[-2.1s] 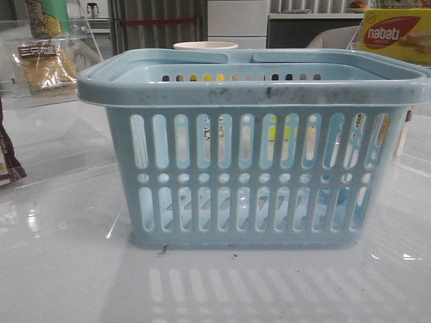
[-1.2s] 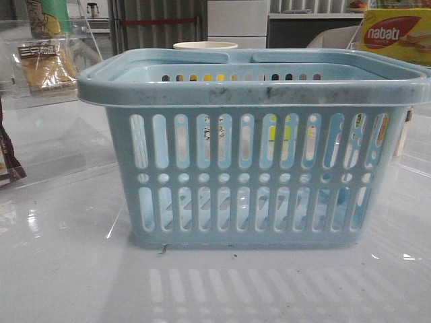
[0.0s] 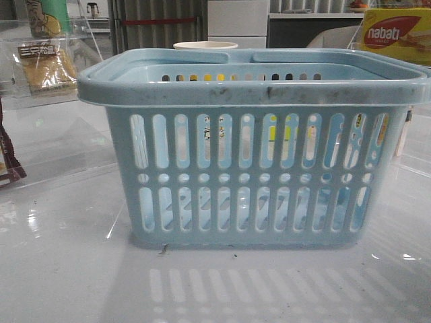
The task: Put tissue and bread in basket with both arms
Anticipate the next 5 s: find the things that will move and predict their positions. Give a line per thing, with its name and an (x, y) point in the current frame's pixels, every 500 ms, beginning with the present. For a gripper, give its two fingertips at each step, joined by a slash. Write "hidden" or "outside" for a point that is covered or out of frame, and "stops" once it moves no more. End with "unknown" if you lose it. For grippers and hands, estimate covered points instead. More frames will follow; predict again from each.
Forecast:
black and white tissue pack: hidden hidden hidden hidden hidden hidden hidden hidden hidden (289, 168) (306, 195)

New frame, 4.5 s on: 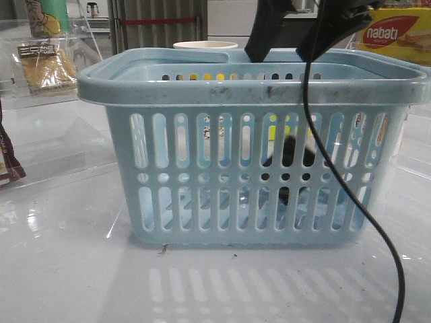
black and white tissue pack: (289, 168) (307, 196) (319, 214) stops
bread in clear wrapper: (46, 67) (46, 67) (46, 67) (46, 67) (46, 67) (46, 67) (46, 68) (45, 66) hidden (178, 21) (217, 107)
left gripper: outside outside outside outside (37, 21)/(0, 33) (40, 37)/(3, 52) (41, 52)/(6, 68) (30, 55)/(13, 61) outside outside (225, 71)/(213, 73)

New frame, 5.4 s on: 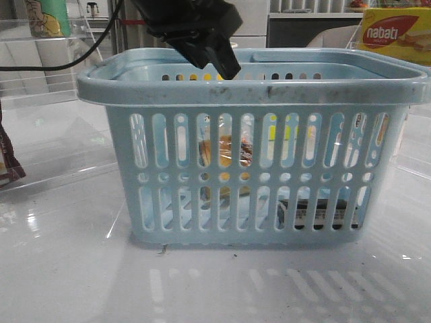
left gripper: (232, 77)/(201, 67) (231, 76)/(201, 68) (219, 10)/(185, 4) outside outside outside outside outside outside outside outside

